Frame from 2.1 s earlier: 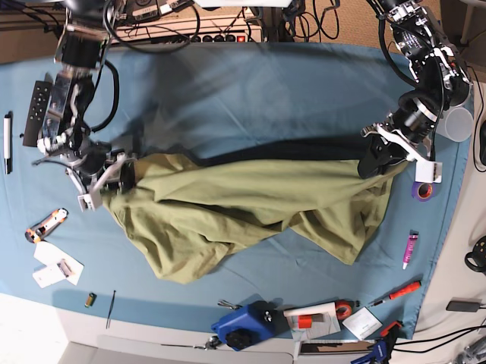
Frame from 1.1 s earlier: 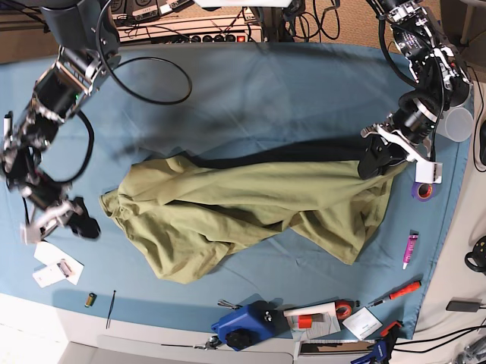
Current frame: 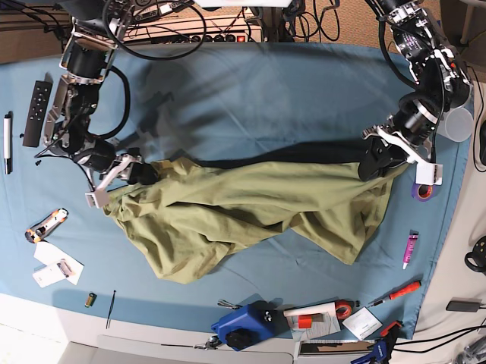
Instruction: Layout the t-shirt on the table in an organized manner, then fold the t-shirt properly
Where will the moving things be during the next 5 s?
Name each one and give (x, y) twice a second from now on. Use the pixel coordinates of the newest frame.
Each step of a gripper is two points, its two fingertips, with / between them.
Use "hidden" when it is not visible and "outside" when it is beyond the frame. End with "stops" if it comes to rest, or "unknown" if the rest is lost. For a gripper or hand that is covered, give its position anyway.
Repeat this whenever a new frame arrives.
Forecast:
olive green t-shirt: (249, 209) (249, 211) (248, 200) (247, 170) (248, 156) (248, 151) (246, 150) (246, 150) (246, 150) (246, 150) (243, 153)
robot's left gripper: (370, 181)/(368, 181) (370, 181)/(368, 181) (371, 162)/(370, 162) (379, 133)/(377, 132) (379, 105)/(378, 105) (385, 102)/(371, 102) (387, 122)/(370, 119) (398, 132)/(381, 129) (399, 134)/(382, 131) (400, 136)/(382, 133) (403, 145)/(386, 142)
robot's right gripper: (157, 173)/(146, 174) (140, 185)/(139, 185) (120, 156)/(118, 156) (103, 97)/(101, 97) (104, 74)/(103, 74) (107, 79)/(98, 80) (66, 118)/(58, 119) (97, 199)/(84, 204) (142, 237)/(131, 241) (165, 221)/(154, 225) (120, 237)/(120, 238)

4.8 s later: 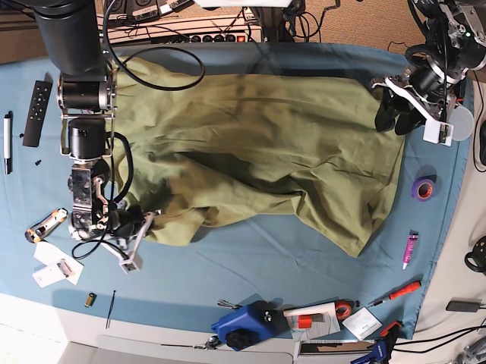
olive green t-shirt: (245, 150) (240, 155) (240, 155) (240, 154) (240, 154) (241, 155) (245, 163) (245, 169) (240, 172) stops
robot's left gripper: (400, 136)/(382, 133) (405, 178)/(391, 176) (376, 241)/(359, 237) (373, 264)/(357, 263) (370, 251)/(356, 250) (365, 246)/(364, 246) (401, 248)/(400, 248) (386, 261)/(385, 262) (389, 270)/(381, 271) (390, 272)/(382, 272) (398, 268)/(391, 269)
robot's right gripper: (148, 222)/(147, 222) (110, 245)/(110, 245) (116, 226)/(115, 226) (117, 223)/(117, 223) (117, 223)/(116, 223) (117, 227)/(117, 227) (108, 247)/(108, 247) (101, 252)/(100, 252) (98, 260)/(97, 260) (99, 273)/(88, 272) (104, 273)/(92, 275)

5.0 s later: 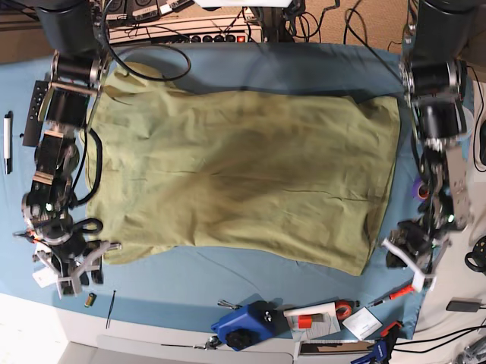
translucent plastic cup: (444, 115) (443, 114) (448, 114) (448, 105) (448, 103) (442, 107) stops
robot's left gripper: (398, 268)/(391, 269) (421, 215)/(414, 215) (400, 133)/(392, 131) (414, 89)/(407, 88) (438, 85)/(430, 85) (436, 86)/(428, 86) (427, 89)/(420, 88) (417, 106)/(399, 102) (409, 115)/(393, 117) (394, 108)/(379, 108) (386, 106)/(385, 106)
robot's right gripper: (104, 273)/(92, 275) (120, 222)/(108, 225) (83, 148)/(73, 149) (106, 90)/(91, 92) (119, 72)/(105, 73) (128, 73)/(114, 74) (128, 72)/(127, 72) (107, 73)/(107, 73) (108, 73)/(108, 73) (108, 74)/(108, 74) (104, 84)/(104, 84)

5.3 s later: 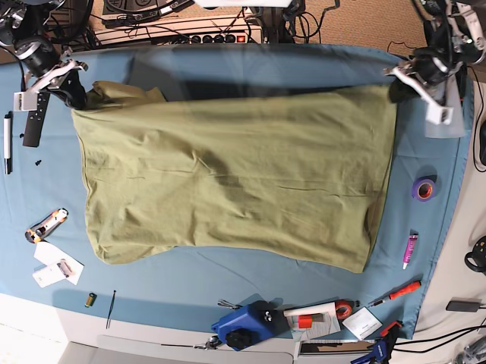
olive green t-shirt: (235, 172) (233, 165) (231, 165) (228, 165) (227, 174) (226, 180) (226, 184) stops
robot's left gripper: (396, 101)/(395, 101) (392, 86)/(392, 86) (404, 98)/(403, 98) (402, 121)/(401, 120) (390, 160)/(389, 160) (392, 182)/(391, 181) (391, 189)/(390, 189) (399, 189)/(387, 189) (401, 196)/(388, 195) (465, 136)/(451, 138) (467, 131)/(454, 132)
robot's right gripper: (87, 99)/(86, 99) (81, 92)/(80, 92) (67, 88)/(66, 88) (74, 99)/(73, 99) (84, 150)/(83, 150) (87, 169)/(86, 169) (90, 171)/(89, 171) (95, 180)/(83, 180) (53, 195)/(43, 192) (56, 126)/(47, 123) (80, 131)/(70, 128)

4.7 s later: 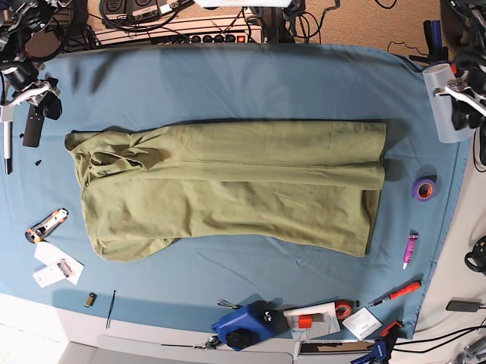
olive green t-shirt: (226, 184) (226, 184) (226, 184) (226, 184) (226, 184) (226, 184) (226, 184) (226, 184) (225, 182) (223, 174) (218, 154)
robot's left gripper: (474, 129)/(461, 130) (465, 130)/(452, 130) (465, 130)/(452, 131) (464, 130)/(451, 131) (459, 128)/(446, 130) (436, 133)/(422, 133) (394, 135)/(381, 134) (378, 136)/(372, 136) (376, 132)/(375, 132) (373, 114)/(372, 114) (386, 104)/(385, 104)
robot's right gripper: (63, 113)/(53, 110) (99, 136)/(88, 135) (96, 124)/(85, 123) (72, 133)/(60, 134) (74, 131)/(62, 133) (79, 142)/(65, 144) (78, 140)/(64, 142) (73, 140)/(68, 141) (56, 140)/(55, 140) (59, 117)/(58, 117) (39, 106)/(38, 106)

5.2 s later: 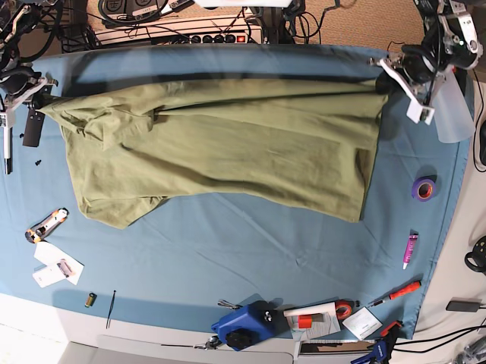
robot's left gripper: (383, 93)/(382, 93) (389, 83)/(376, 81) (396, 103)/(381, 100) (417, 148)/(402, 147) stops
robot's right gripper: (44, 99)/(42, 99) (54, 95)/(42, 95) (33, 116)/(23, 114) (22, 179)/(10, 179) (75, 216)/(63, 217) (85, 203)/(85, 203) (90, 194)/(90, 194) (88, 211)/(71, 219) (97, 205)/(82, 212) (90, 199)/(89, 200) (87, 223)/(85, 223)

